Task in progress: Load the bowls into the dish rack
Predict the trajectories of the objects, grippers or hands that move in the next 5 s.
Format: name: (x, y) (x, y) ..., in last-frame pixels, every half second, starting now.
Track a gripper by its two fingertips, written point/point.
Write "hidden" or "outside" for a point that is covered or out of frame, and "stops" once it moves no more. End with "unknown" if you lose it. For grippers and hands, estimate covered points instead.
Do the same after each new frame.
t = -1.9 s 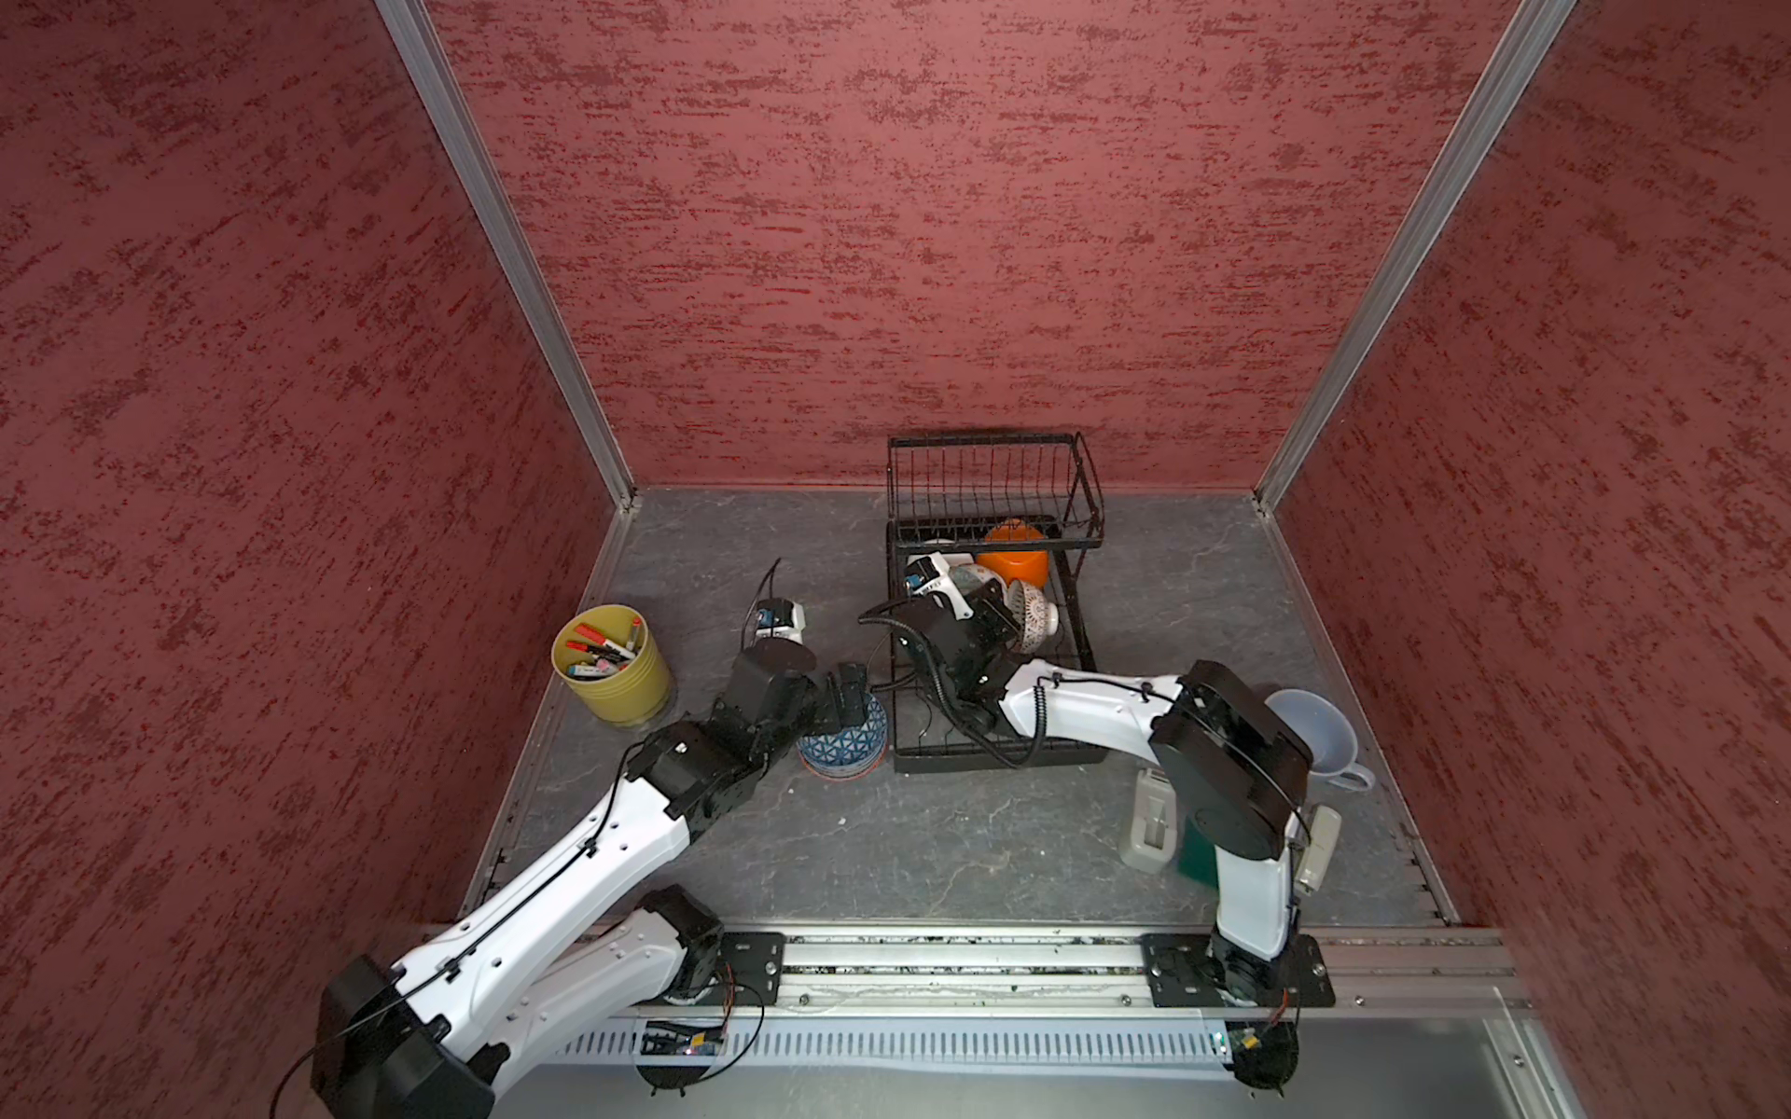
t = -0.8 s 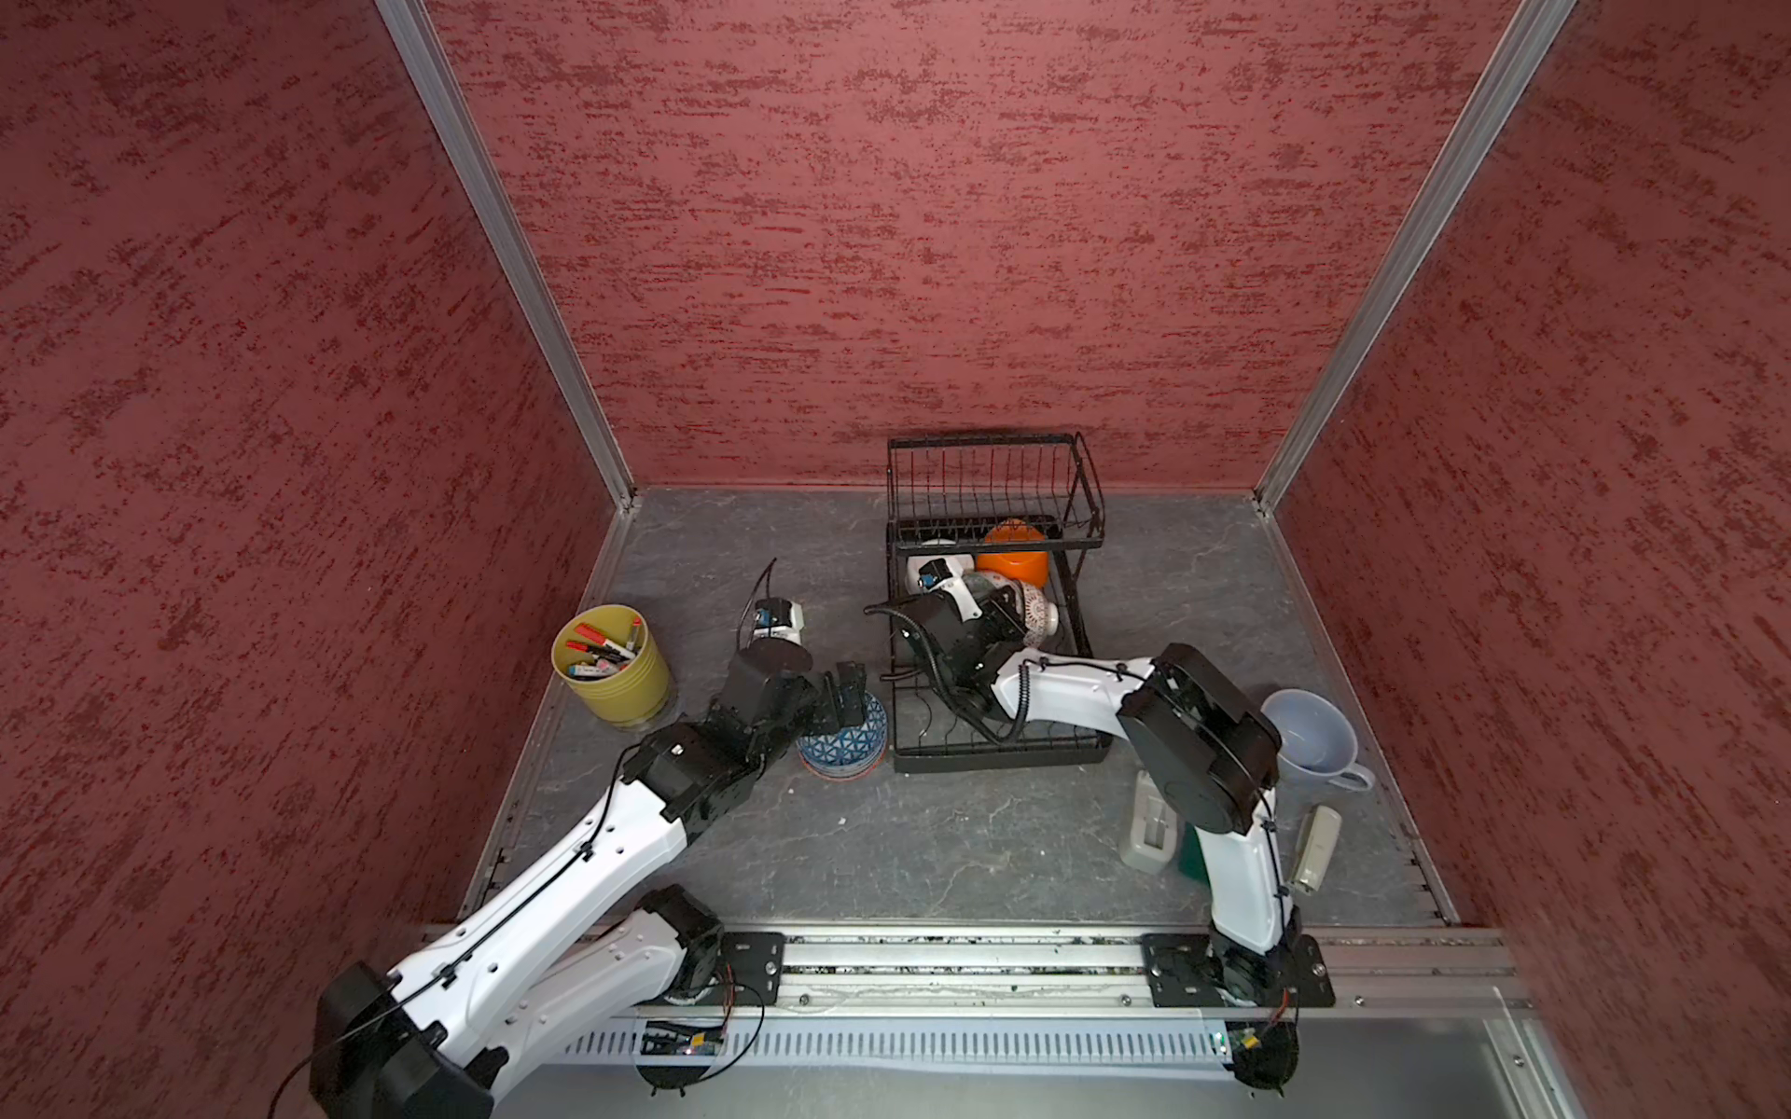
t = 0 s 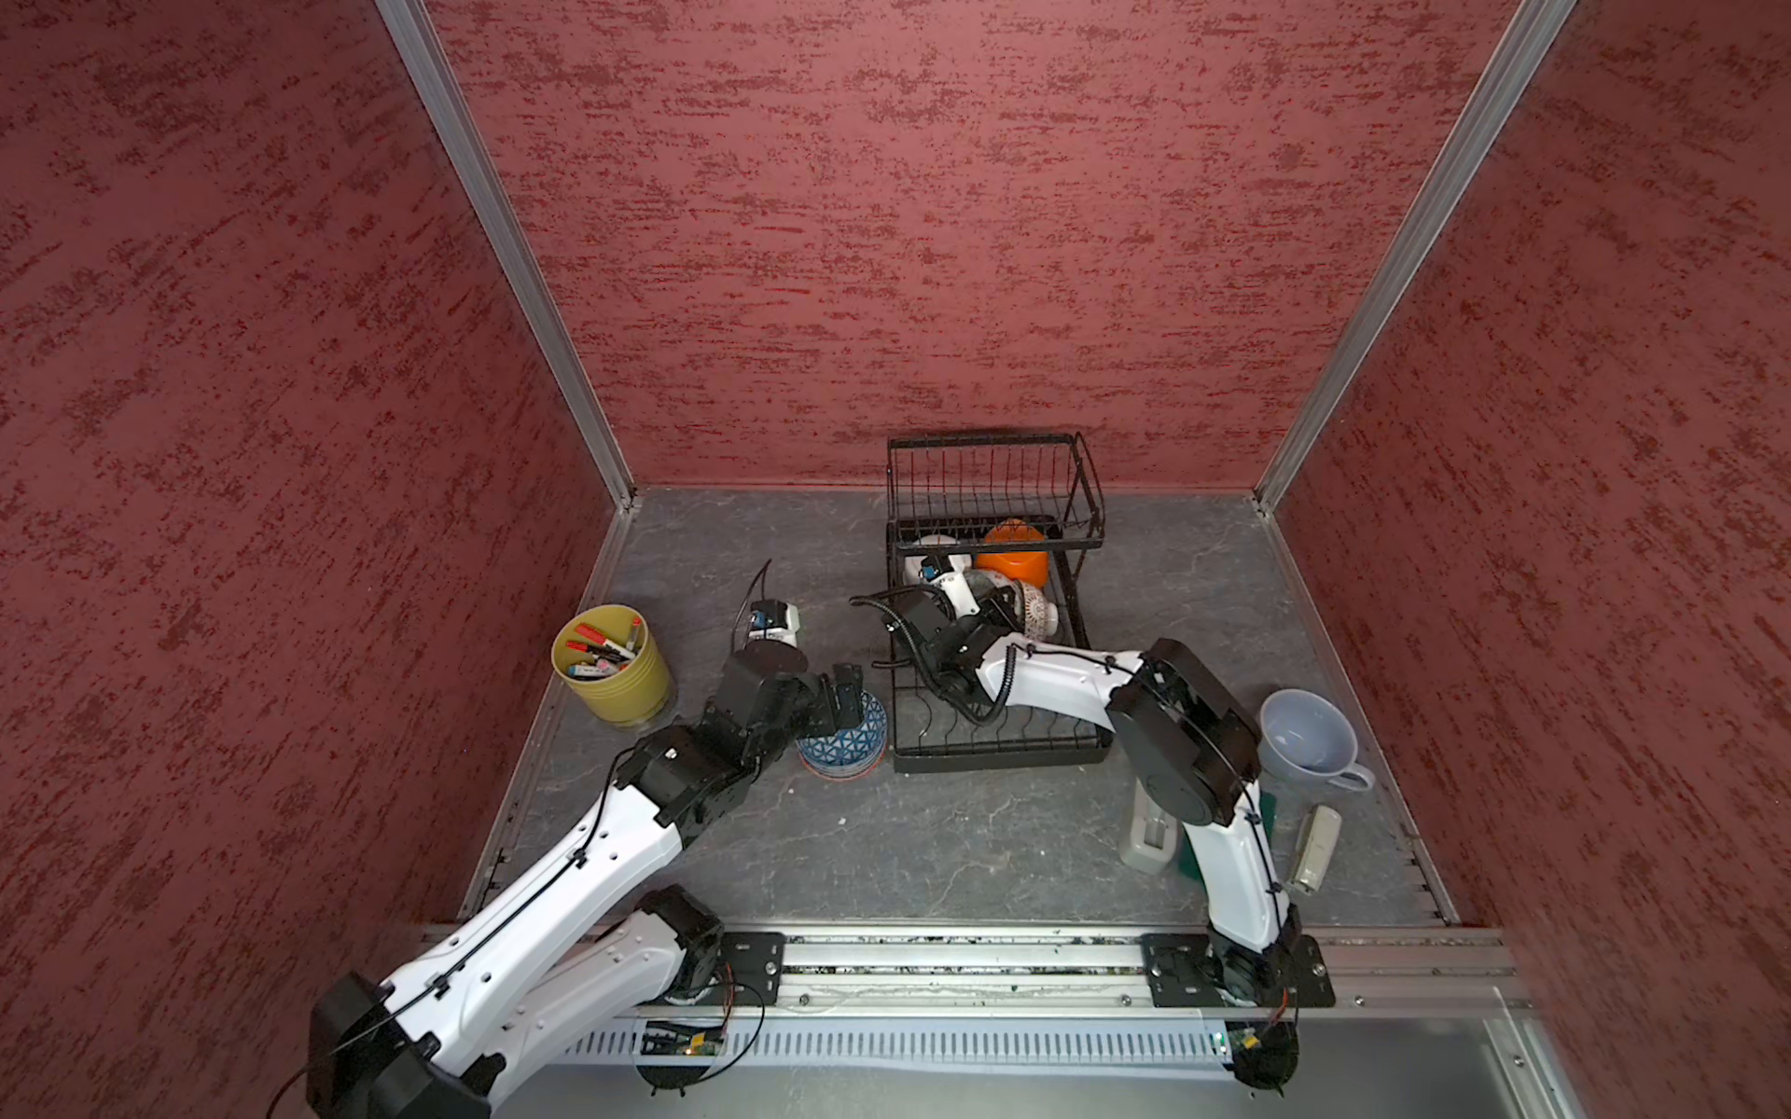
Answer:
robot's left gripper: (789, 680)/(859, 673) (788, 680)/(859, 673) (786, 684)/(857, 677) (785, 686)/(856, 678) (784, 687)/(855, 679) (781, 689)/(852, 681) (776, 690)/(848, 681) (773, 692)/(845, 681) (767, 714)/(839, 702) (781, 733)/(826, 726) (789, 738)/(817, 734)
robot's right gripper: (1009, 593)/(1011, 592) (1001, 598)/(1003, 597) (993, 605)/(999, 602) (985, 615)/(1000, 605) (968, 625)/(1000, 605) (957, 621)/(1005, 596) (959, 634)/(1016, 611) (965, 657)/(1026, 635) (958, 661)/(1019, 641) stops

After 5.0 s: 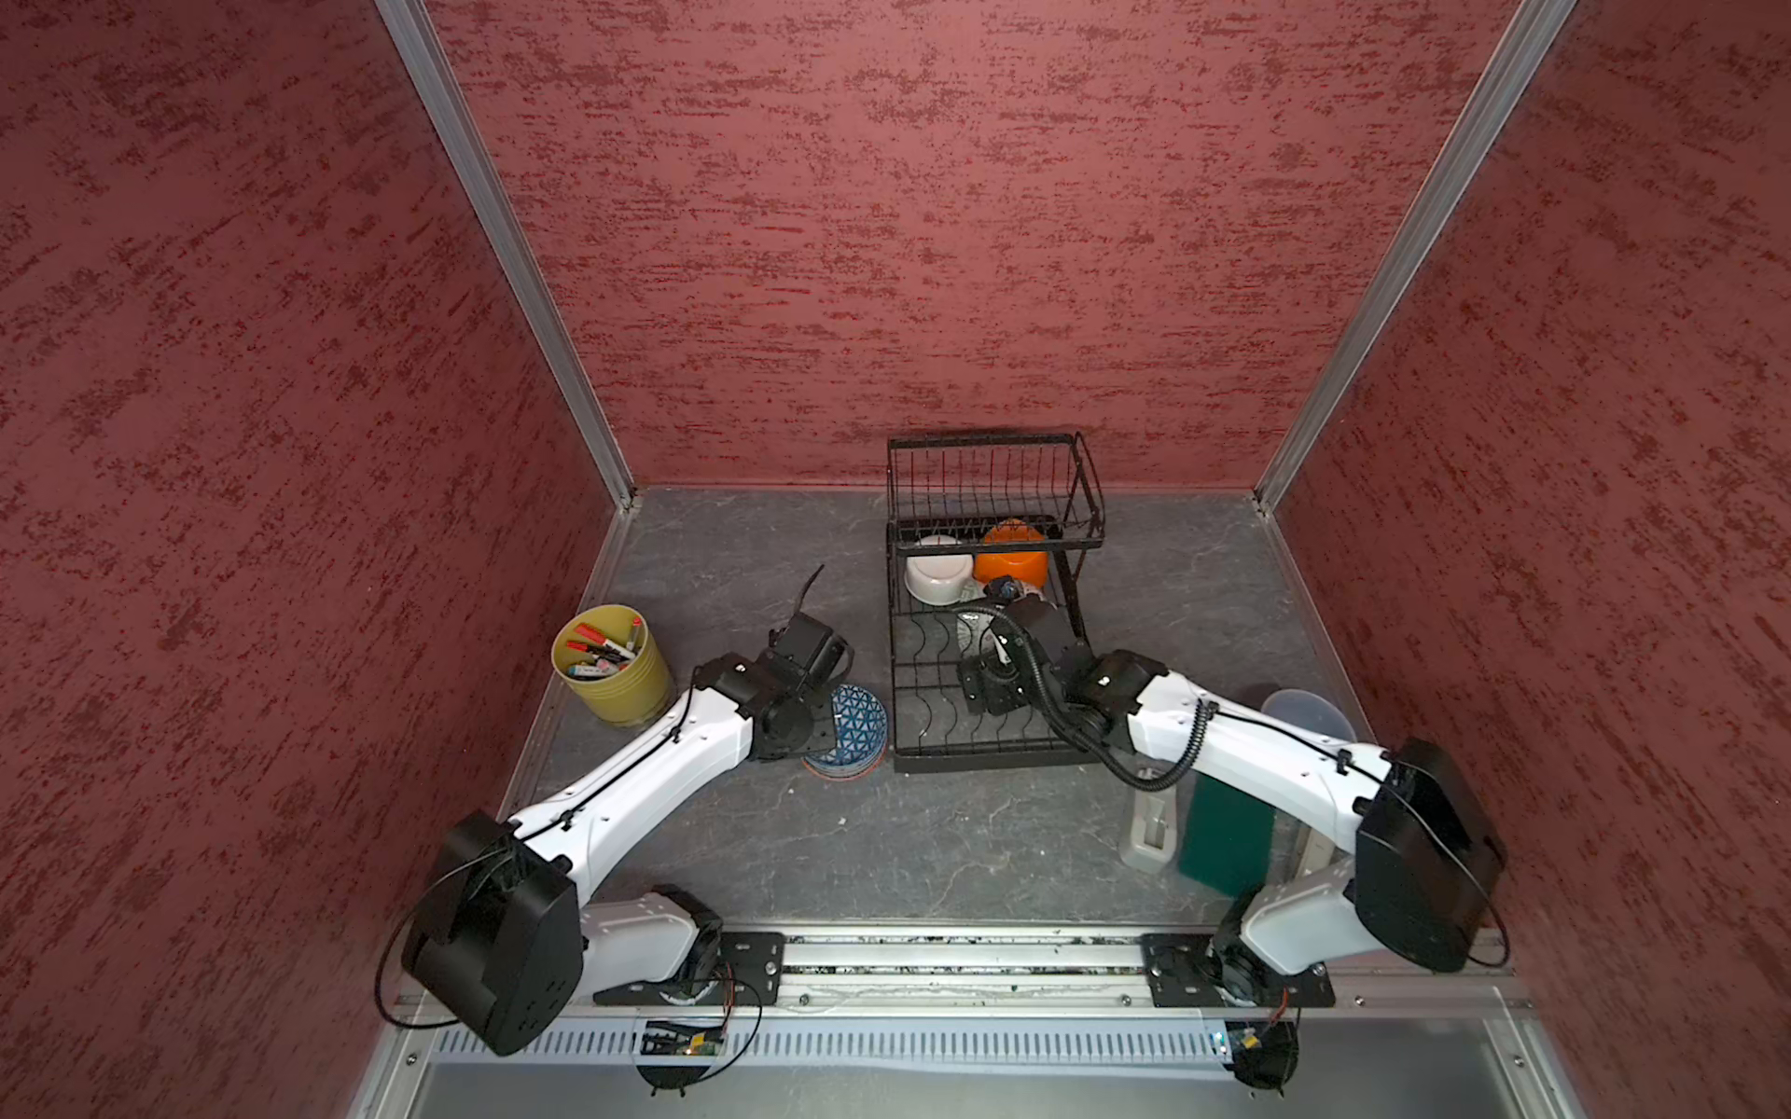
blue patterned bowl: (842, 730) (842, 730) (845, 725) (851, 719) (867, 711) (886, 705) (889, 700) (891, 695) (895, 689) (905, 680) (921, 663)
robot's left gripper: (789, 738)/(817, 734) (798, 738)/(806, 736) (800, 731)/(804, 730) (803, 723)/(807, 722) (822, 716)/(826, 715) (835, 707)/(839, 707) (841, 698)/(845, 698) (842, 697)/(846, 697) (844, 691)/(848, 691) (822, 681)/(876, 675) (802, 681)/(872, 671)
robot's right gripper: (961, 672)/(1021, 652) (962, 673)/(1023, 653) (956, 667)/(1018, 647) (951, 670)/(1012, 650) (933, 650)/(992, 632) (926, 653)/(972, 639) (910, 675)/(944, 661) (919, 674)/(934, 668) (921, 669)/(924, 668) (935, 666)/(939, 665) (973, 634)/(976, 633)

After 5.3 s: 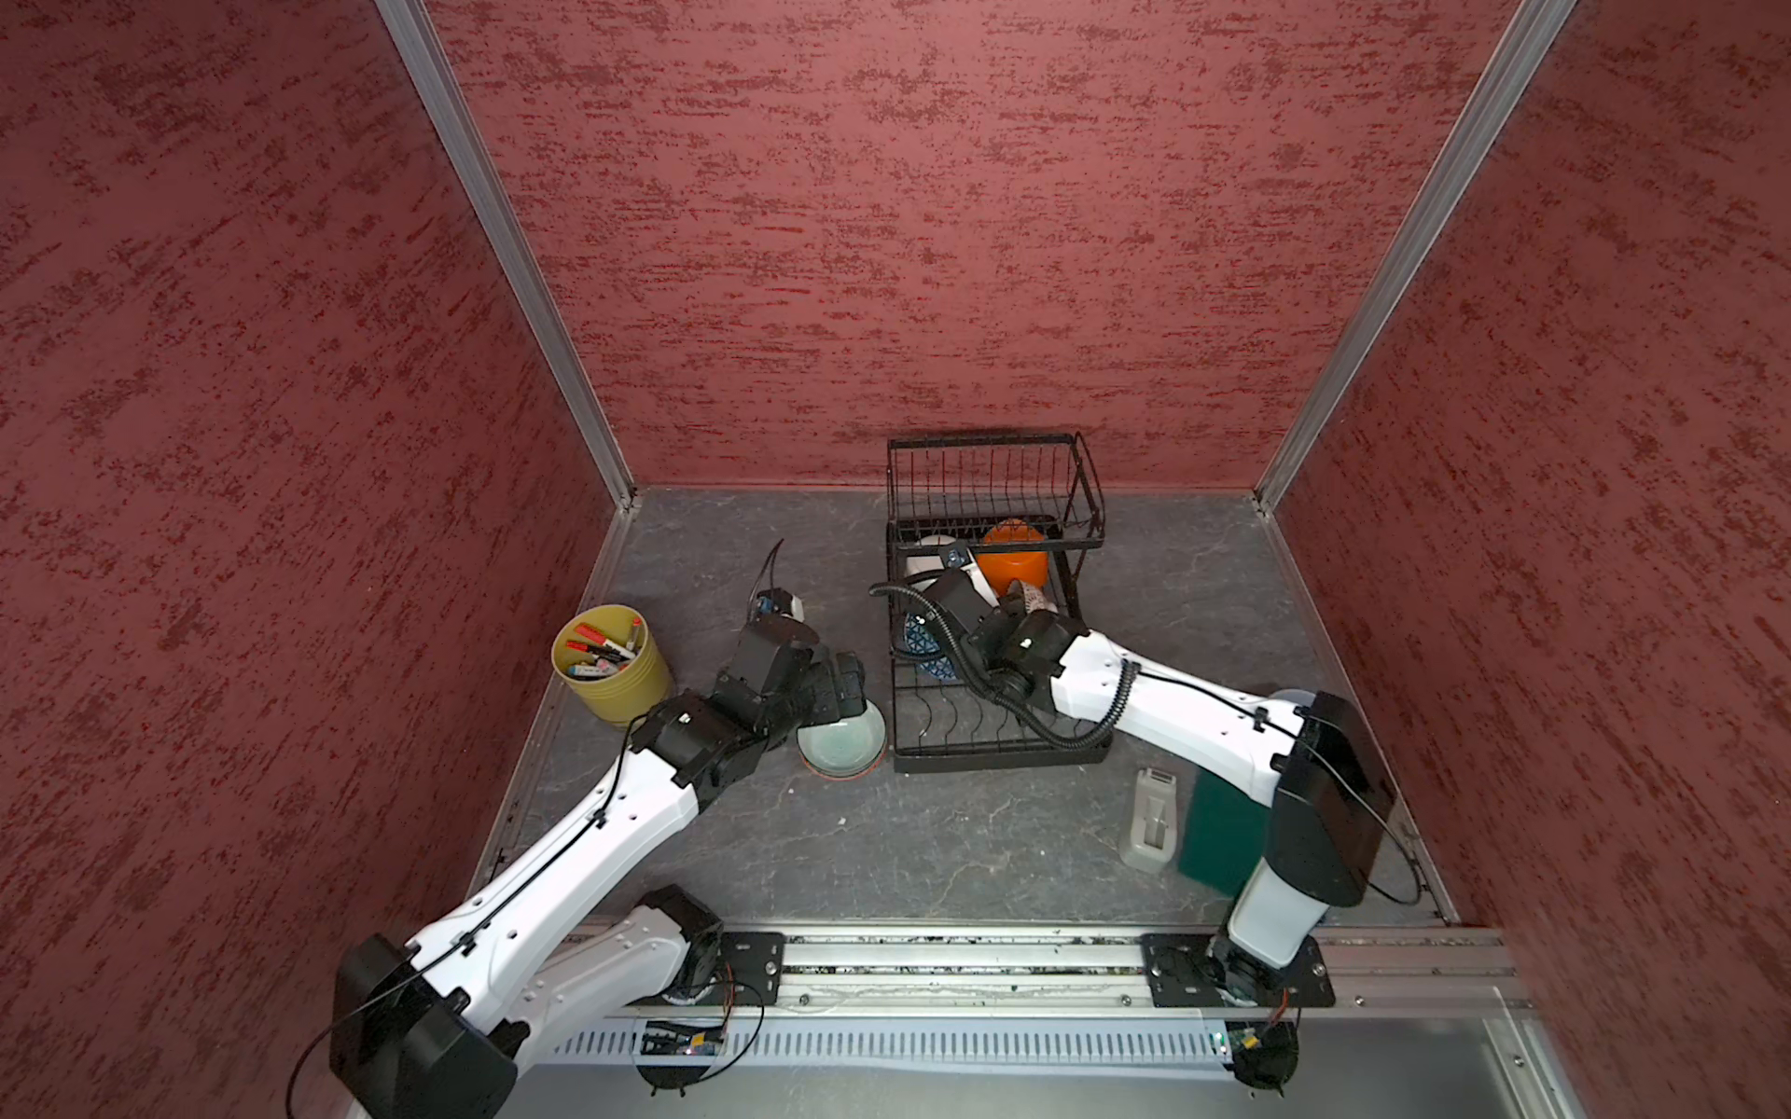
blue patterned bowl: (932, 649) hidden hidden hidden hidden (946, 613) stops
robot's left gripper: (791, 682)/(861, 670) (775, 688)/(845, 673) (760, 688)/(829, 670) (754, 690)/(823, 671) stops
robot's right gripper: (983, 615)/(986, 614) (968, 612)/(971, 611) (963, 604)/(965, 602) (959, 600)/(962, 598) (962, 599)/(964, 598) (968, 594)/(970, 593) (967, 591)/(969, 590) (961, 591)/(963, 590) (949, 595)/(951, 594) (944, 596)/(946, 595) (932, 604)/(937, 600)

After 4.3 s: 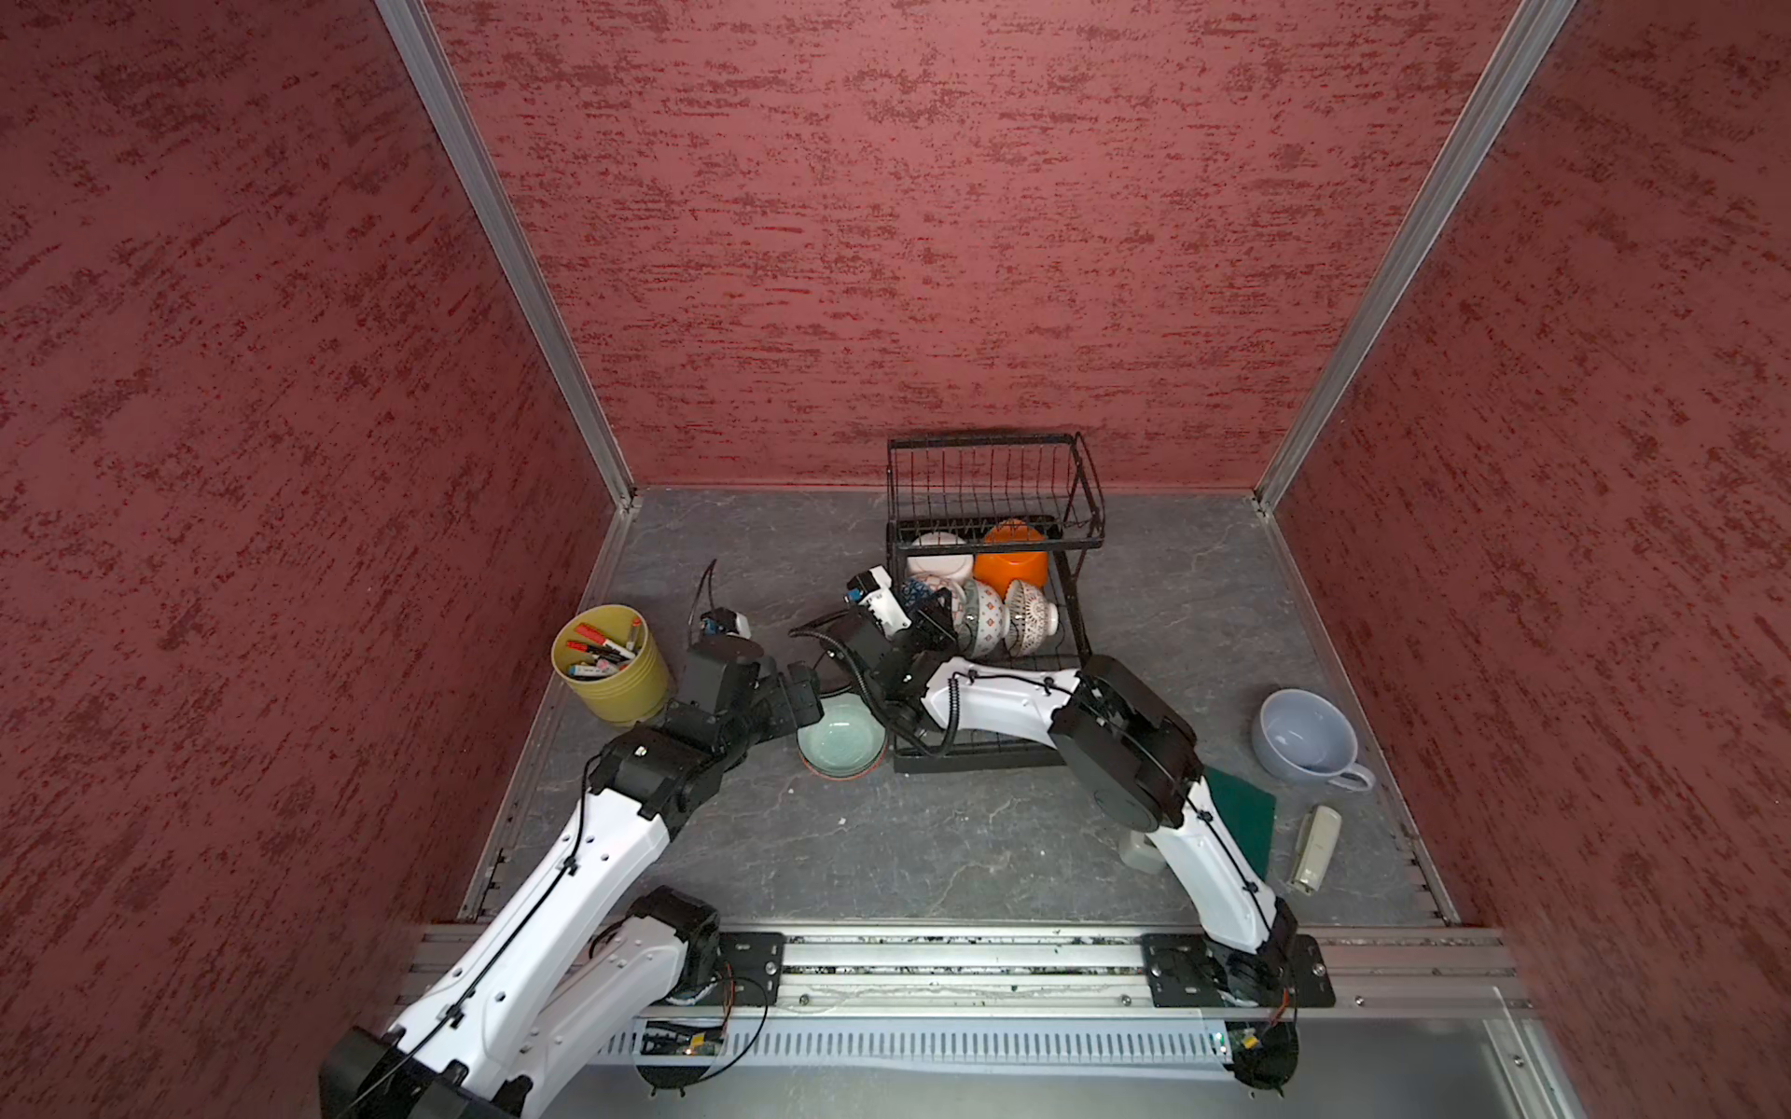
robot's left gripper: (747, 699)/(815, 678) (746, 700)/(815, 679) (746, 700)/(815, 679) (746, 701)/(814, 680) (745, 701)/(814, 680) (745, 702)/(813, 681) (765, 692)/(831, 673) (783, 691)/(845, 673) (780, 700)/(840, 678) (769, 746)/(819, 725) (785, 747)/(815, 737)
robot's right gripper: (945, 596)/(946, 595) (937, 600)/(941, 597) (931, 606)/(936, 601) (924, 613)/(937, 603) (917, 622)/(940, 603) (913, 614)/(945, 592) (921, 644)/(961, 618) (941, 654)/(984, 631) (956, 640)/(1002, 620) (973, 633)/(1024, 615) (978, 643)/(1029, 625)

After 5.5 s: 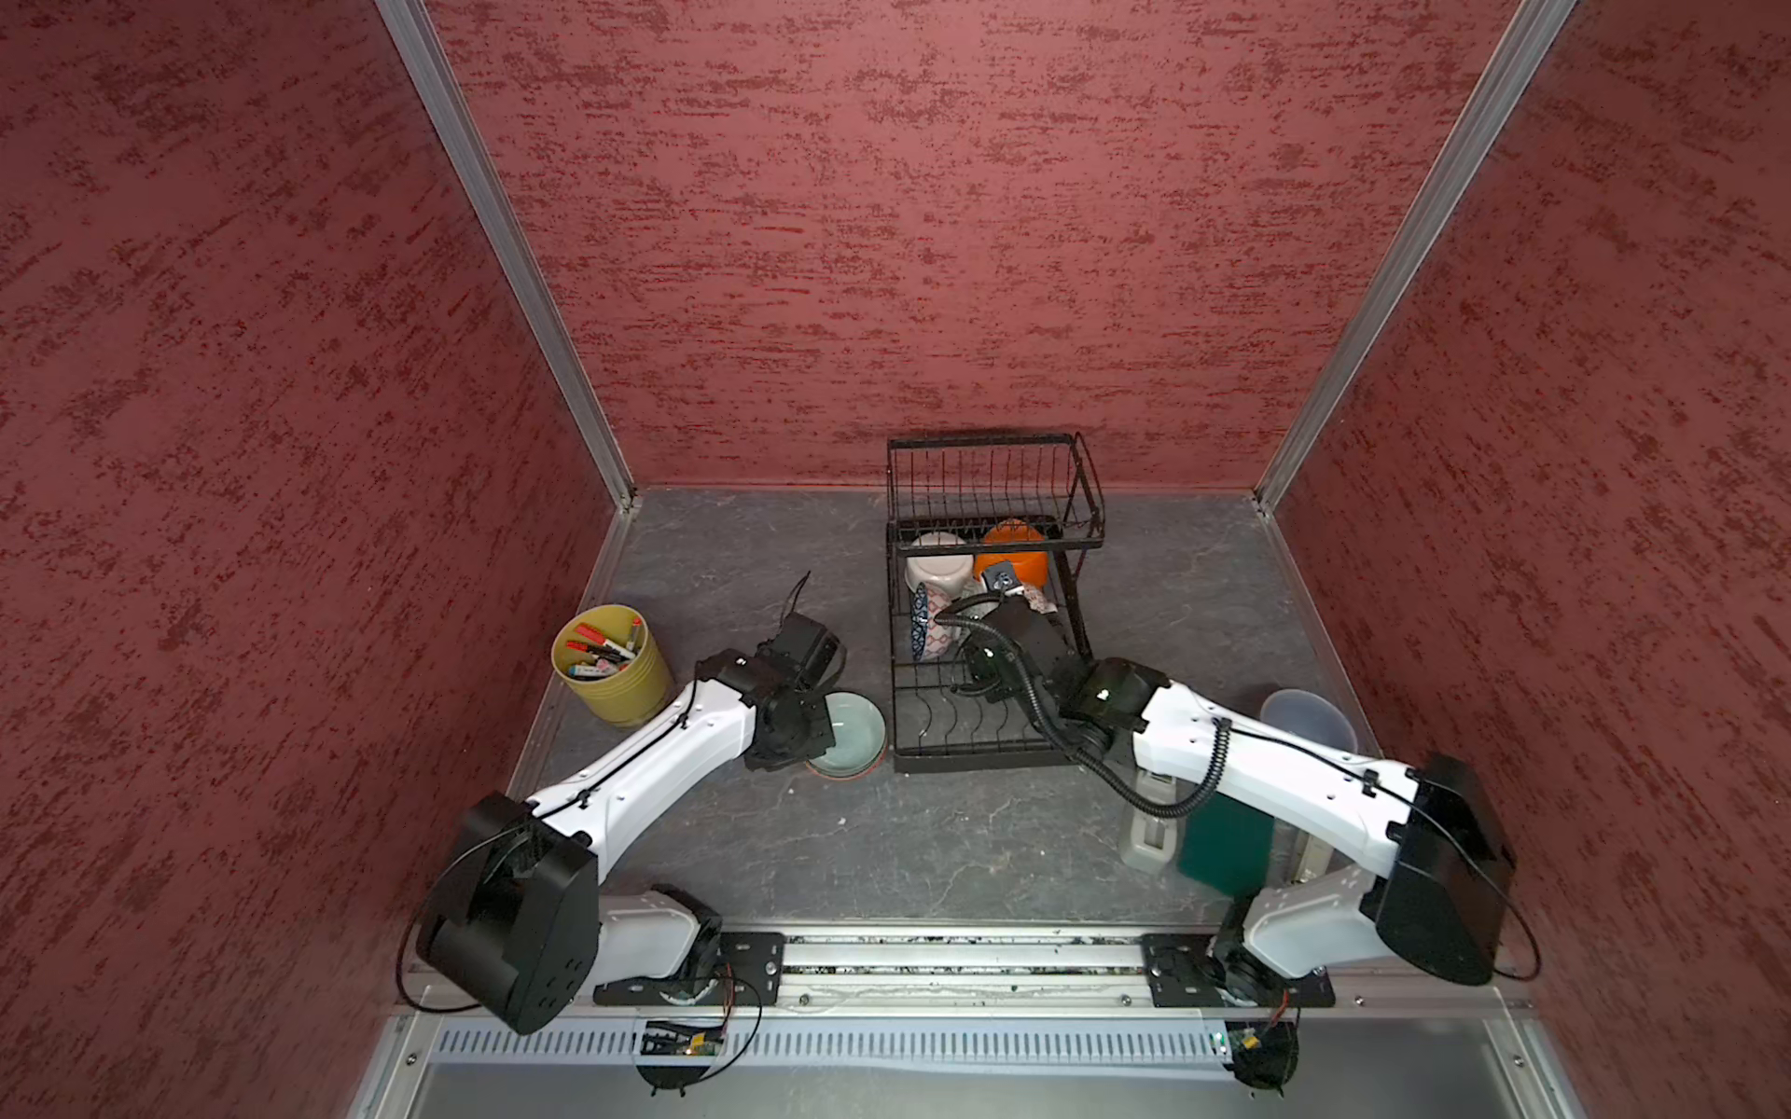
pale green bowl: (842, 733) (842, 733) (847, 731) (850, 724) (854, 713) (854, 711) (856, 711) (853, 711) (851, 711) (857, 707) (882, 691)
robot's left gripper: (793, 751)/(813, 746) (801, 748)/(812, 746) (807, 740)/(810, 739) (807, 734)/(810, 733) (808, 719)/(810, 719) (808, 718)/(810, 717) (811, 716)/(813, 715) (810, 717)/(812, 716) (808, 716)/(810, 715) (797, 711)/(826, 705) (777, 706)/(847, 691)
robot's right gripper: (977, 639)/(1028, 622) (977, 639)/(1028, 622) (978, 638)/(1029, 621) (971, 647)/(1020, 629) (940, 662)/(983, 642) (894, 690)/(924, 672) (879, 691)/(900, 679) (880, 691)/(890, 686) (880, 687)/(883, 685) (887, 690)/(890, 689) (907, 664)/(911, 662)

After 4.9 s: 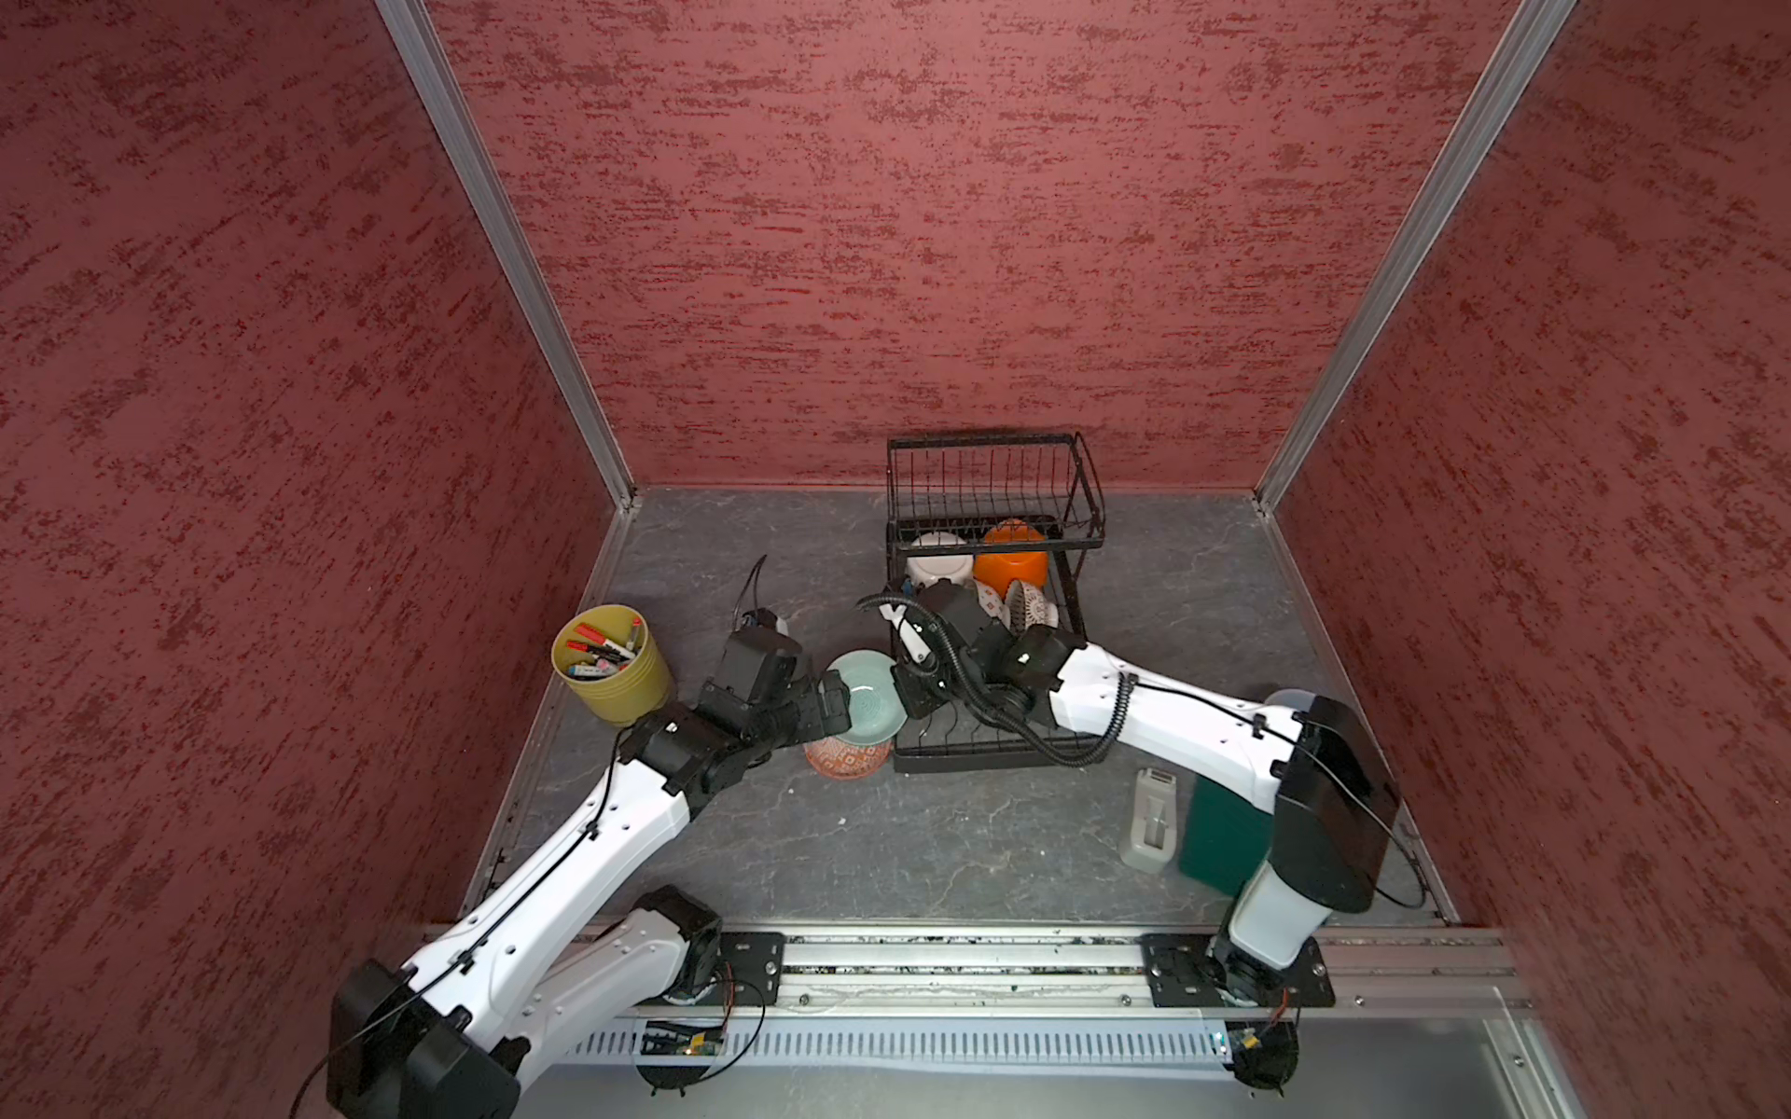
pale green bowl: (868, 697) (921, 674) (1005, 688) hidden hidden hidden hidden (1047, 683) (1047, 683) (1047, 683) hidden
robot's left gripper: (778, 708)/(847, 694) (781, 704)/(849, 689) (779, 706)/(846, 690) (772, 707)/(838, 689) (768, 704)/(833, 685) (764, 703)/(828, 683) (757, 708)/(820, 687) (751, 714)/(814, 691) stops
robot's right gripper: (897, 672)/(900, 670) (963, 650)/(967, 648) (1046, 659)/(1049, 657) (1082, 647)/(1085, 645) (1085, 652)/(1088, 650) (1074, 658)/(1076, 656) (1065, 657)/(1067, 654) (1052, 659)/(1054, 657) (1046, 661)/(1047, 659) (1031, 666)/(1038, 658) (1018, 667)/(1032, 652)

